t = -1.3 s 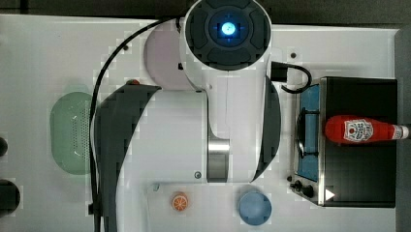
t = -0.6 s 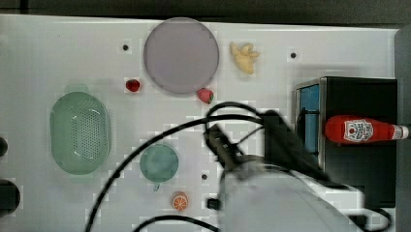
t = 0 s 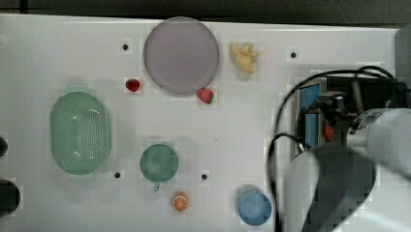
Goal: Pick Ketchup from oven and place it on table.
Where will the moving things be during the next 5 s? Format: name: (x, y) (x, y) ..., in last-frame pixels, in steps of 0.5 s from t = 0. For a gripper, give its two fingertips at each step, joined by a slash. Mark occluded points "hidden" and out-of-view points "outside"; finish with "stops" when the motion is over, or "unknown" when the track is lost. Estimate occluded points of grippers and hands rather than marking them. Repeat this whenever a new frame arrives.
red ketchup bottle: (365, 130) (365, 130) (365, 130) hidden hidden hidden hidden hidden (230, 109) (236, 126) (239, 130)
gripper: (334, 154)/(323, 113) (373, 152)/(370, 114) (362, 139)/(362, 105) (349, 143)/(350, 111) (354, 137)/(355, 115) (369, 132)/(367, 107) (344, 115)/(334, 84) (218, 95)/(195, 68) (195, 126)/(177, 108) (217, 141)/(204, 125) (222, 147)/(210, 131)

